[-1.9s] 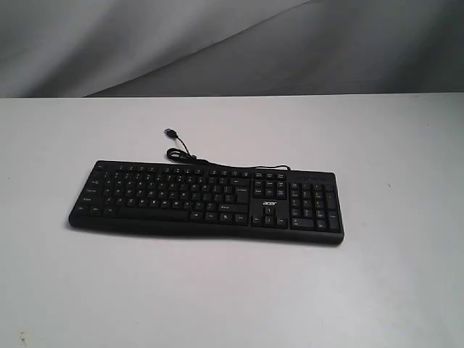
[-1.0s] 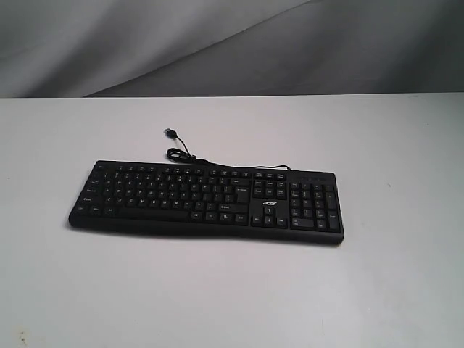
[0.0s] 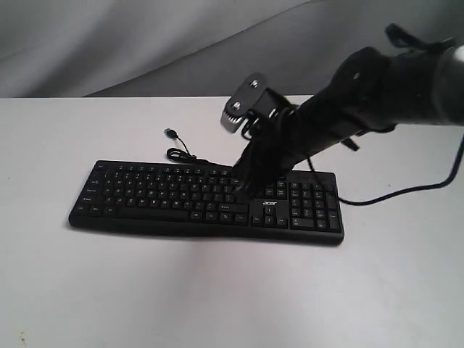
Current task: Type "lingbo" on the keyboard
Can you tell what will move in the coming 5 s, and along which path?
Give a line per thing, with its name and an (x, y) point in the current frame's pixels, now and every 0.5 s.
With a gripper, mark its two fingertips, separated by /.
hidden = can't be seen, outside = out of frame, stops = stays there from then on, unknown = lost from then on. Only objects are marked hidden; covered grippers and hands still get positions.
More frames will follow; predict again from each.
robot's right gripper: (241, 170)/(241, 170) (184, 181)/(184, 181) (191, 192)/(191, 192) (191, 193)/(191, 193) (188, 187)/(188, 187) (183, 183)/(183, 183) (181, 180)/(181, 180) (180, 184)/(180, 184) (158, 198)/(158, 198) (161, 202)/(161, 202) (148, 180)/(148, 180)

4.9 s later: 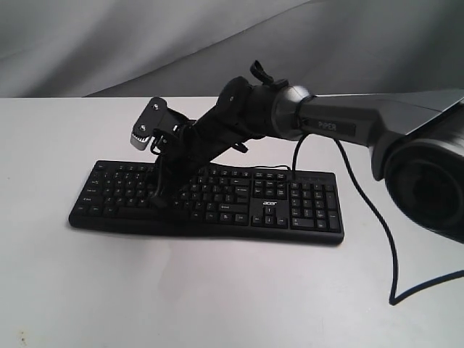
robot's right gripper: (152, 181)/(152, 181) (147, 190)/(147, 190) (147, 190)/(147, 190) (146, 196)/(146, 196) (148, 200)/(148, 200) (150, 201)/(150, 201) (143, 195)/(143, 195) (181, 176)/(181, 176) (188, 179)/(188, 179) (189, 184)/(189, 184) (190, 185)/(190, 185)

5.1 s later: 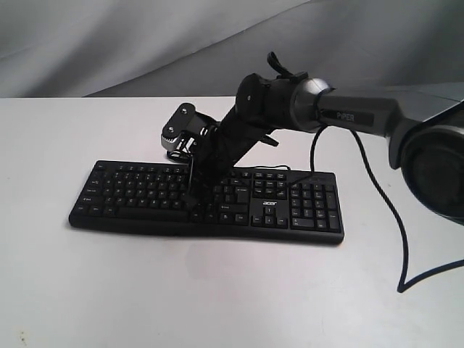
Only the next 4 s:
robot's right gripper: (190, 186)/(190, 186) (187, 176)/(187, 176) (180, 106)/(180, 106) outside outside outside outside outside outside

